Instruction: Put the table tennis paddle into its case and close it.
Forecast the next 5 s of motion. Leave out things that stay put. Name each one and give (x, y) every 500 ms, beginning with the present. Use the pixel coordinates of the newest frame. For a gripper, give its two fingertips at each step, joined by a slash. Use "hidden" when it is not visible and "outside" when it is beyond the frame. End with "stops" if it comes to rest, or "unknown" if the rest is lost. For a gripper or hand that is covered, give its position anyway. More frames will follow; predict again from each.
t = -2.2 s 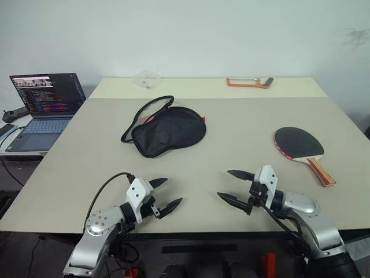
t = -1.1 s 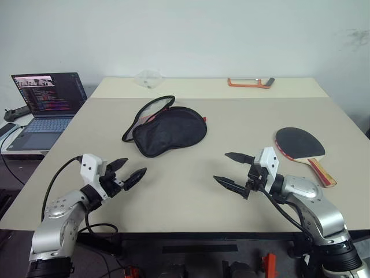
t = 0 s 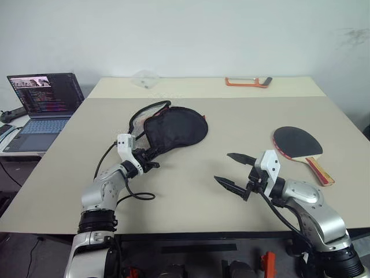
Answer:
black and red paddle case: (169, 126) (193, 130) (198, 131) (195, 130) (194, 130) (191, 130) (189, 130) (192, 132) (201, 136) (207, 139) (211, 140)
left gripper: (155, 150)/(157, 152) (191, 153)/(193, 156) (200, 162)/(210, 166) (182, 163)/(194, 173) (163, 157)/(173, 173) (165, 153)/(174, 169) (165, 153)/(174, 169) (165, 155)/(175, 170) (167, 157)/(175, 173) (169, 159)/(178, 175) (173, 159)/(181, 175)
right gripper: (227, 154)/(214, 177) (235, 153)/(222, 175) (239, 153)/(225, 174) (228, 154)/(213, 170) (212, 155)/(198, 166) (203, 150)/(193, 160) (201, 155)/(196, 160) (209, 156)/(207, 159) (233, 153)/(231, 155) (248, 149)/(246, 151) (258, 144)/(250, 149)

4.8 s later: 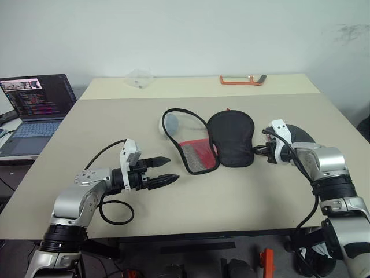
table tennis paddle: (295, 147) (299, 148) (297, 147) (297, 147) (290, 140) (271, 118) (227, 125) (226, 128) (228, 133) (230, 133) (232, 134)
left gripper: (171, 160)/(180, 176) (176, 157)/(184, 174) (205, 147)/(214, 171) (215, 150)/(221, 173) (205, 158)/(212, 182) (194, 157)/(201, 180) (194, 157)/(201, 178) (193, 157)/(200, 179) (193, 157)/(200, 179) (178, 153)/(183, 166) (161, 147)/(162, 149)
right gripper: (253, 148)/(251, 151) (264, 138)/(248, 147) (318, 143)/(297, 154) (309, 145)/(292, 160) (300, 150)/(291, 155) (278, 135)/(271, 138) (236, 141)/(230, 145) (234, 143)/(227, 147) (232, 142)/(225, 148) (234, 136)/(222, 150) (239, 134)/(223, 151)

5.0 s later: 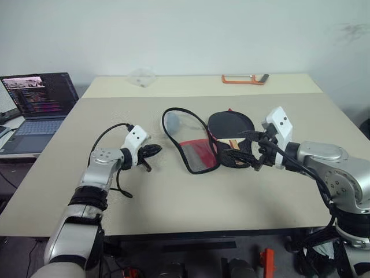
black and red paddle case: (210, 140) (219, 137) (233, 135) (232, 136) (228, 136) (225, 136) (225, 136) (226, 136) (228, 136) (232, 137) (228, 137)
left gripper: (161, 147)/(162, 149) (187, 130)/(188, 132) (228, 118)/(229, 120) (211, 122)/(212, 124) (183, 125)/(184, 128) (178, 134)/(179, 137) stops
right gripper: (239, 134)/(223, 151) (252, 141)/(237, 159) (259, 139)/(245, 157) (262, 134)/(245, 145) (252, 132)/(236, 137) (240, 135)/(229, 144) (238, 134)/(228, 143) (238, 138)/(235, 142) (240, 139)/(238, 142) stops

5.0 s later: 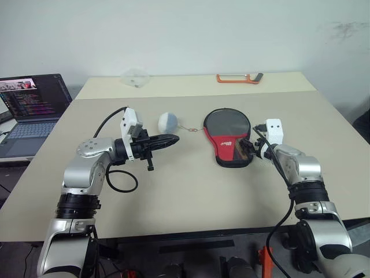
black and red paddle case: (228, 137) (227, 136) (221, 139) (214, 143) (205, 157) (203, 170) (202, 184) stops
table tennis paddle: (229, 134) (227, 133) (221, 137) (214, 142) (205, 154) (204, 165) (203, 177) stops
blue and white plush keychain: (168, 123) (166, 124) (164, 125) (162, 126) (163, 128) (167, 131) (171, 134) stops
left gripper: (179, 137)/(180, 139) (179, 139)/(180, 141) (176, 146)/(177, 148) (172, 155)/(173, 157) (170, 167)/(170, 169) (167, 177)/(167, 179) (164, 186)/(164, 189) (157, 191)/(157, 193) (159, 174)/(160, 181) (148, 125)/(162, 141) (156, 127)/(168, 143)
right gripper: (242, 140)/(239, 142) (239, 139)/(238, 142) (232, 143)/(230, 146) (224, 149)/(222, 151) (215, 163)/(213, 165) (214, 176)/(212, 178) (213, 189)/(211, 192) (214, 189)/(213, 192) (222, 145)/(208, 163) (195, 168)/(183, 183) (196, 168)/(183, 183)

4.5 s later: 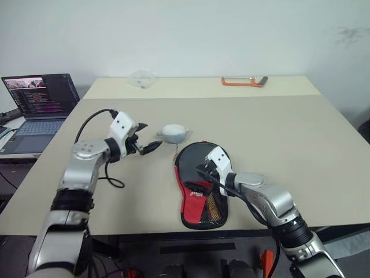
blue and white plush keychain: (173, 134) (172, 134) (170, 134) (166, 133) (165, 133) (184, 121) (209, 126) (245, 137) (264, 151) (267, 162) (251, 157)
left gripper: (148, 125)/(162, 141) (156, 127)/(168, 143) (163, 129)/(174, 146) (162, 136)/(166, 140) (161, 136)/(165, 140) (180, 119)/(183, 123) (203, 127)/(205, 132) (239, 136)/(237, 141) (257, 146)/(254, 152) (263, 148)/(254, 162) (250, 125)/(249, 149)
right gripper: (195, 168)/(183, 183) (196, 168)/(183, 183) (198, 168)/(183, 183) (200, 164)/(186, 180) (197, 164)/(184, 178) (195, 170)/(182, 185) (196, 173)/(183, 188) (196, 176)/(183, 191) (198, 177)/(184, 192) (198, 177)/(184, 192) (194, 178)/(180, 193)

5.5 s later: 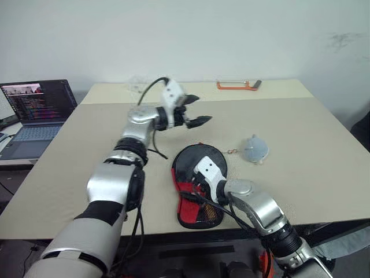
black and red paddle case: (200, 184) (204, 184) (202, 184) (202, 184) (205, 184) (208, 185) (212, 185) (215, 187) (216, 187) (214, 187) (206, 185)
table tennis paddle: (201, 177) (206, 177) (204, 177) (204, 177) (206, 177) (209, 178) (213, 178) (218, 180) (218, 180) (217, 180) (208, 178)
blue and white plush keychain: (256, 149) (264, 149) (261, 148) (261, 148) (262, 159) (264, 173) (262, 193) (271, 231) (259, 260) (245, 268) hidden
left gripper: (200, 98)/(212, 117) (188, 131)/(194, 152) (203, 156)/(205, 179) (210, 162)/(212, 183) (211, 163)/(212, 183) (211, 163)/(213, 184) (214, 163)/(215, 184) (223, 164)/(225, 185) (228, 164)/(231, 185) (228, 164)/(231, 185) (218, 163)/(221, 184)
right gripper: (193, 178)/(179, 193) (224, 146)/(210, 168) (269, 133)/(249, 147) (268, 142)/(254, 156) (268, 157)/(258, 166) (269, 174)/(262, 181) (267, 197)/(262, 202) (273, 234)/(268, 239) (263, 262)/(259, 269) (261, 261)/(257, 277) (248, 225)/(245, 258)

